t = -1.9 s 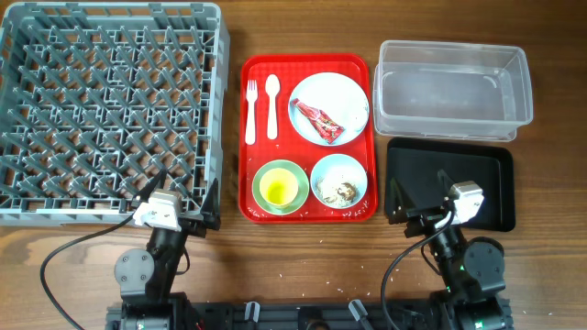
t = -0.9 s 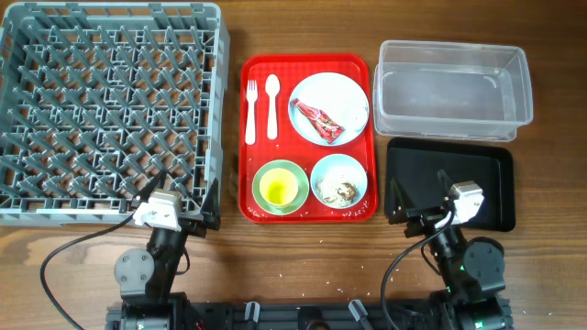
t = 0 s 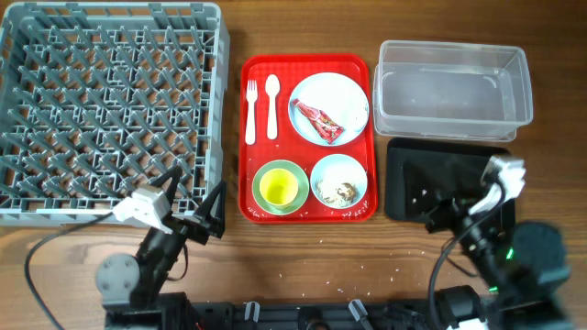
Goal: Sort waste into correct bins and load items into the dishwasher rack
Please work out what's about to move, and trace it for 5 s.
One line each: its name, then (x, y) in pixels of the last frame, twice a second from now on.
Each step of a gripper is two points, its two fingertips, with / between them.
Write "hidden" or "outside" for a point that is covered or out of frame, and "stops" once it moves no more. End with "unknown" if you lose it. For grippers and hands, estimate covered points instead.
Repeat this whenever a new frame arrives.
red wrapper: (320, 122) (352, 90) (384, 58) (403, 39) hidden (421, 108) stops
crumpled white napkin: (356, 114) (356, 114) (356, 114) (356, 114) (356, 114) hidden (407, 91) stops
yellow cup: (279, 187) (279, 187) (279, 187) (279, 187) (279, 187) (279, 187) (279, 187) (279, 187) (279, 187) (287, 175) (300, 155)
robot's left gripper: (180, 168)/(222, 181) (182, 150)/(220, 135) (184, 154)/(221, 138) (185, 155)/(222, 138) (185, 155)/(222, 138) (185, 155)/(222, 138) (184, 154)/(222, 137) (184, 163)/(222, 149) (153, 183)/(200, 169) (143, 187)/(191, 171) (143, 193)/(192, 176)
robot's right gripper: (408, 163)/(449, 159) (310, 92)/(344, 88) (323, 118)/(323, 118) (416, 68)/(435, 72) (337, 101)/(358, 98) (348, 92)/(349, 92) (381, 64)/(414, 68) (337, 182)/(362, 182) (295, 193)/(316, 188) (288, 180)/(305, 176) (293, 183)/(293, 183)

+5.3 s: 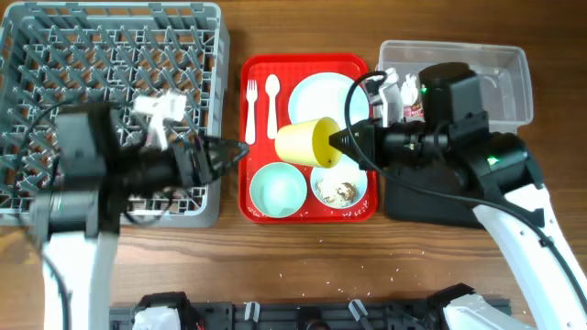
yellow cup: (308, 143) (265, 158) (230, 155) (189, 170) (169, 184) stops
light blue bowl: (338, 182) (338, 182) (338, 182) (338, 182) (338, 182) (338, 182) (338, 182) (344, 185) (370, 175) (396, 166) (415, 158)
rice and food scraps: (338, 191) (338, 191) (338, 191) (338, 191) (338, 191) (338, 191) (338, 191) (343, 195) (370, 195) (397, 195) (418, 194)
robot's left gripper: (217, 154)/(242, 150) (257, 160)/(251, 168) (257, 161)/(256, 166) (139, 190)/(164, 173) (161, 203)/(201, 177) (140, 193)/(189, 172) (141, 200)/(190, 179) stops
robot's right gripper: (332, 141)/(332, 141) (275, 152)/(275, 151) (269, 156)/(276, 139) (326, 158)/(348, 147) (327, 160)/(349, 150) (303, 181)/(320, 176) (312, 176)/(323, 175) (318, 182)/(318, 182) (388, 149)/(388, 149) (410, 155)/(410, 155) (417, 158)/(417, 158)

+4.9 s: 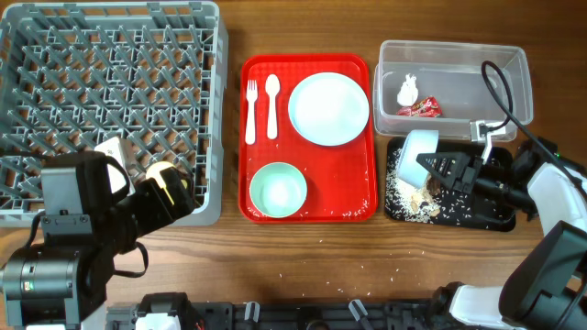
light blue bowl: (416, 158) (417, 153) (378, 176) (362, 181) (346, 186) stops
rice and food scraps: (418, 194) (418, 194) hidden hidden (418, 194) (418, 194) (421, 189) (423, 182) stops
robot's left gripper: (141, 201)/(190, 180) (141, 201)/(190, 180) (141, 201)/(191, 180) (141, 201)/(191, 180) (141, 201)/(191, 180) (141, 201)/(191, 180) (141, 202)/(191, 180) (141, 201)/(191, 180) (200, 167)/(244, 152) (250, 165)/(273, 159) (248, 112)/(264, 112)
robot's right gripper: (418, 157)/(418, 157) (420, 155)/(420, 155) (368, 183)/(369, 182) (308, 182)/(335, 175) (291, 147)/(326, 136) (306, 142)/(358, 126) (413, 178)/(463, 171) (413, 168)/(455, 166) stops

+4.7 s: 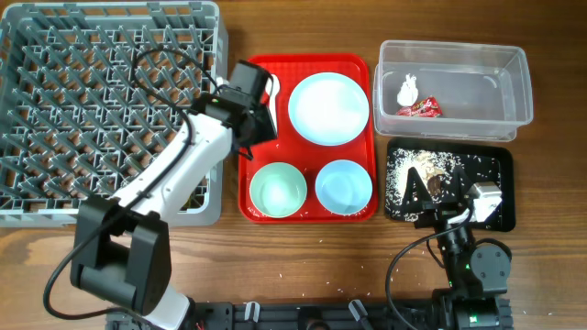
white plastic fork: hidden (250, 112) (242, 111) (189, 105) hidden hidden hidden hidden hidden hidden hidden
white plastic spoon: (272, 106) (271, 106) (270, 106) (270, 106) (270, 106) hidden hidden hidden (207, 159) stops
green bowl: (278, 190) (277, 190) (276, 190) (276, 190) (276, 190) (276, 190) (276, 190) (276, 190) (270, 185) (223, 150) (176, 115)
robot's left gripper: (244, 137)/(269, 130) (247, 114)/(263, 114) (252, 123)/(252, 123) (188, 105)/(198, 105) (240, 98)/(264, 98) (270, 108)/(270, 108) (224, 101)/(224, 101) (180, 118)/(215, 118) (235, 182)/(253, 181) (253, 191)/(253, 191) (144, 132)/(144, 132)

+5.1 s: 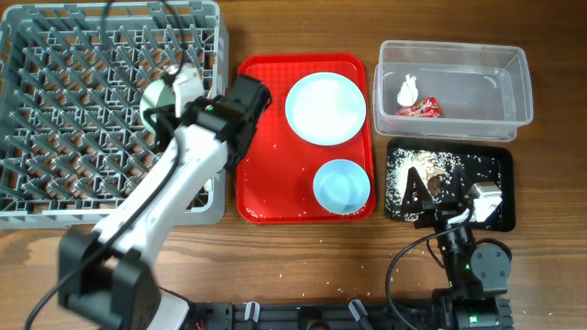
light blue bowl: (341, 187) (341, 187) (341, 187) (310, 173) (233, 139) (155, 104) (132, 107) (129, 110) hidden hidden (167, 116)
green bowl: (163, 105) (173, 109) (174, 114) hidden hidden (195, 127) (195, 127) (195, 127) (195, 127) hidden hidden
light blue plate: (326, 109) (326, 109) (326, 109) (326, 109) (326, 109) (326, 109) (326, 109) (326, 109) (318, 109) (279, 111) (240, 112)
robot's left gripper: (145, 115)/(145, 115) (141, 111)/(141, 111) (146, 131)/(173, 128) (233, 138)/(268, 131) (310, 188)/(325, 188) (159, 124)/(159, 124) (115, 114)/(115, 114) (118, 123)/(132, 122) (167, 113)/(208, 99) (281, 118)/(304, 111) (255, 125)/(255, 125)

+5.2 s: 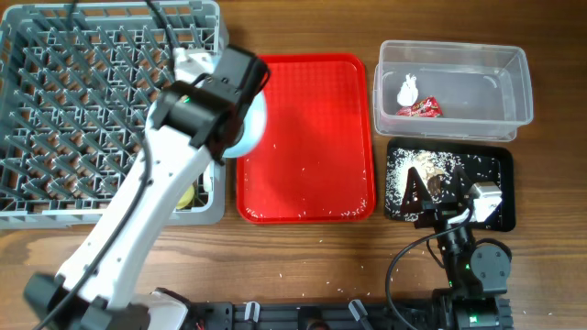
light blue plate: (225, 113) (82, 94) (69, 105) (87, 101) (113, 70) (110, 77) (99, 95) hidden (145, 111) stops
robot's left gripper: (184, 112)/(184, 112) (41, 111)/(41, 111) (52, 115)/(52, 115) (61, 93)/(61, 93) (98, 60)/(98, 60) (65, 61)/(65, 61) (69, 67)/(73, 68) (87, 56)/(102, 61) (182, 115)/(239, 128) (239, 129)/(290, 156) (159, 150)/(216, 171)

